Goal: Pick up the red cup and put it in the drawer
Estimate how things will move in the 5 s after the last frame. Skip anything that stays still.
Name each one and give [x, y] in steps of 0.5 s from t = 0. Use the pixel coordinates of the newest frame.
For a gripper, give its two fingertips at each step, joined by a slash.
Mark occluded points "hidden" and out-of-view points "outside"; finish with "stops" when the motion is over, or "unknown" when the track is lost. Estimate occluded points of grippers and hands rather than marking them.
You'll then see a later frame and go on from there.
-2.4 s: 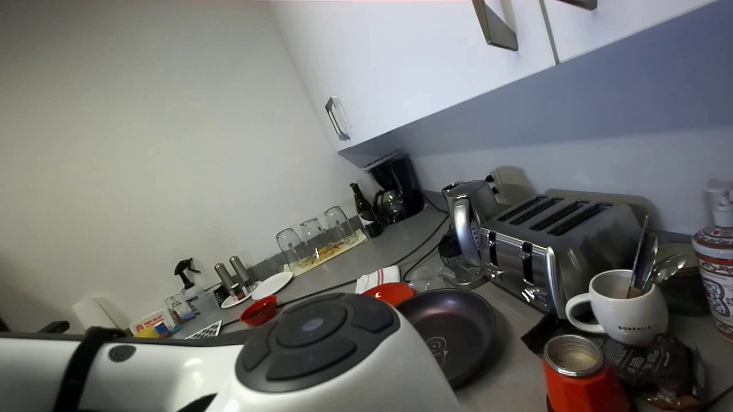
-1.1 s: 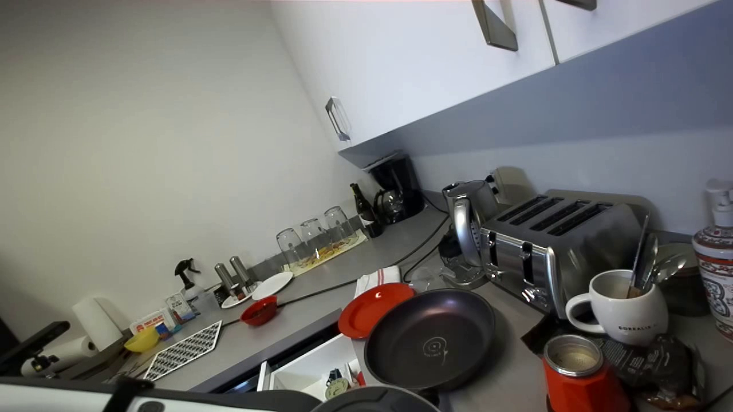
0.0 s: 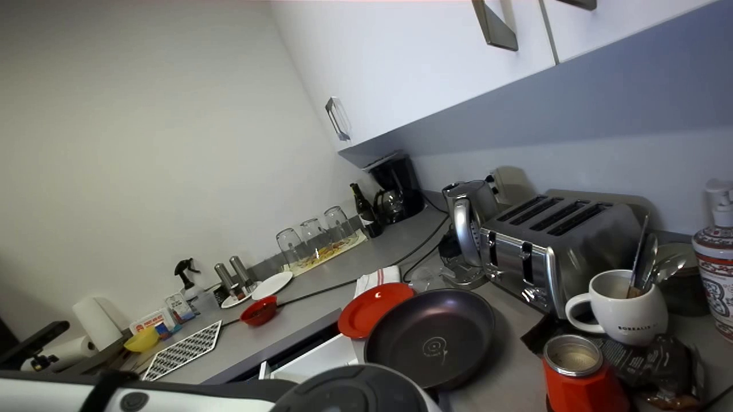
red cup: hidden hidden [421, 405] [367, 393] [330, 396] [322, 397] [318, 397] [310, 398] [303, 399] [306, 402] hidden

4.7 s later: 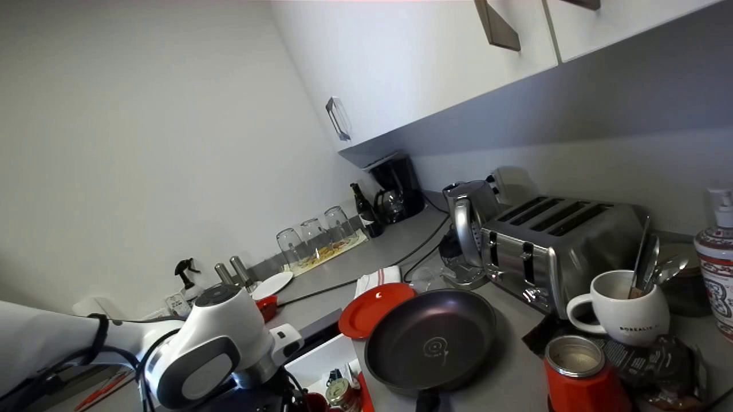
gripper: outside outside outside outside outside outside outside outside outside outside outside/[300, 401]

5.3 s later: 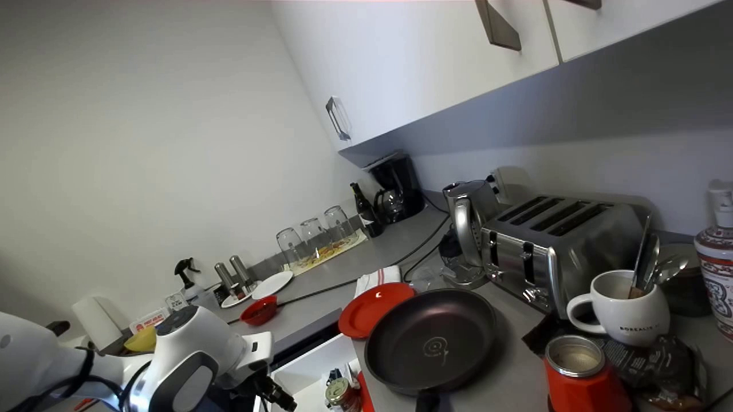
gripper: [295, 409]/[272, 394] [271, 397]/[248, 385] [243, 400]/[224, 381] outside/[207, 404] outside outside outside outside outside outside outside

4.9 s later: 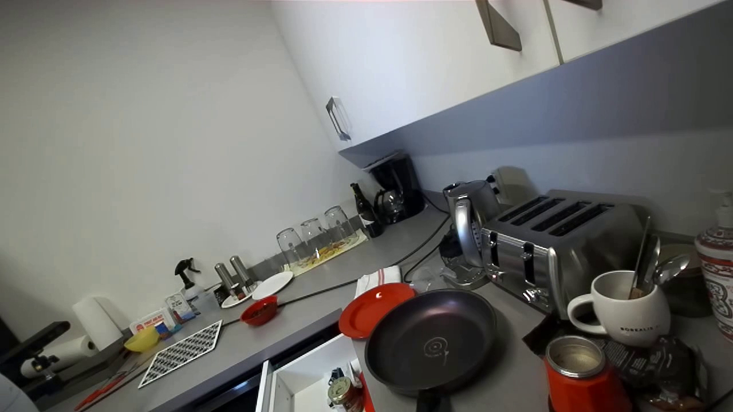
white drawer: [315, 381] [316, 381] [326, 379] [338, 376] [351, 373] [362, 371] [370, 369] stops
gripper: outside outside outside outside outside outside outside/[338, 405] outside/[334, 394] outside/[299, 398] outside outside

